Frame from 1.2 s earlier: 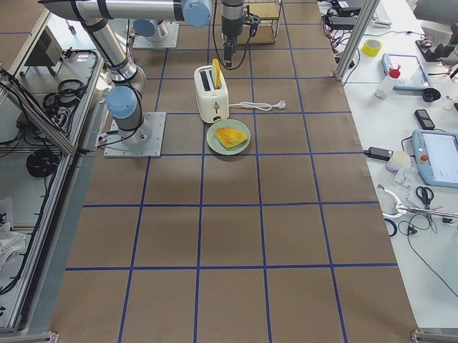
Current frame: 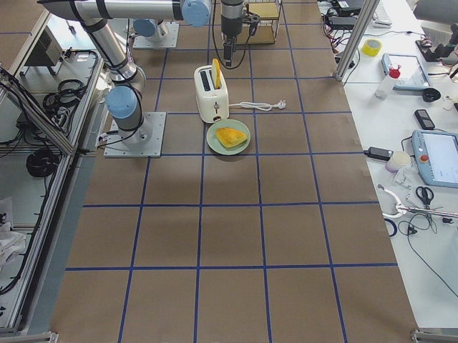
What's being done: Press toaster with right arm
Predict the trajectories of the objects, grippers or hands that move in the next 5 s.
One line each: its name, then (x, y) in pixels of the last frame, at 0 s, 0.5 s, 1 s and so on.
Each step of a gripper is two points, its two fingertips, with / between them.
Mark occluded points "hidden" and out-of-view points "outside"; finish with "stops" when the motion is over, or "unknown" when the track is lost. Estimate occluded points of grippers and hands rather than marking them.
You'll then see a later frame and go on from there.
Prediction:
black gripper: (228, 66)/(230, 66) (228, 66)/(230, 66) (228, 66)/(230, 66) (228, 71)/(230, 71) (228, 78)/(230, 78) (228, 86)/(230, 86) (223, 93)/(226, 93) (218, 99)/(220, 99) (215, 104)/(217, 104) (215, 106)/(217, 106) (215, 108)/(217, 109)

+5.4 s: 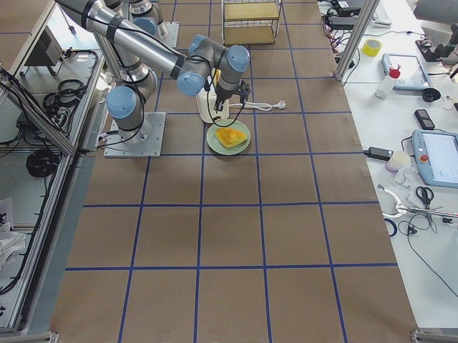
black gripper: (215, 110)/(218, 111) (216, 111)/(218, 112) (216, 112)/(219, 112) (217, 113)/(219, 113) (219, 113)/(221, 113) (221, 112)/(224, 112) (224, 105)/(226, 105) (227, 96)/(229, 96) (230, 87)/(232, 87) (231, 76)/(233, 76) (231, 65)/(233, 65)

